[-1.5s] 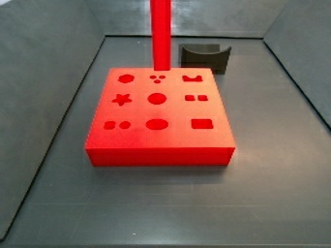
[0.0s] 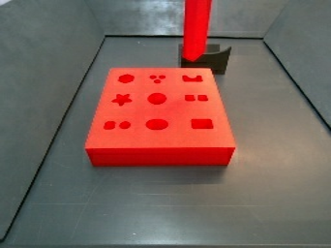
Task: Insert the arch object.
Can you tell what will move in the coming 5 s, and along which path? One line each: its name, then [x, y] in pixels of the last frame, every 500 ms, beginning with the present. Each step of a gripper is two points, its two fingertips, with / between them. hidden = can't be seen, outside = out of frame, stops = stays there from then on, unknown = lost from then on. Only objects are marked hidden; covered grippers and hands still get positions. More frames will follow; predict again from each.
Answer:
red arch peg: [197, 17] [208, 15] [219, 14] [220, 18] [213, 25] [207, 30] [205, 29] [206, 30] [200, 30] [201, 31] [202, 35]
gripper: outside outside outside outside outside [215, 13]/[212, 6] [212, 14]/[210, 8] [212, 12]/[211, 6] [195, 11]/[196, 4] [207, 11]/[205, 4] [205, 16]/[204, 9]

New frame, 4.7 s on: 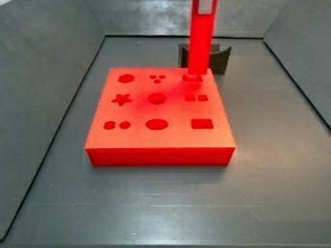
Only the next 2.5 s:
red arch peg: [202, 31] [201, 36] [195, 38] [203, 41] [193, 44] [195, 63]
gripper: [204, 13]/[203, 6] [205, 21]/[203, 13] [199, 21]/[196, 14] [205, 25]/[202, 17] [196, 30]/[193, 22] [198, 51]/[196, 42]

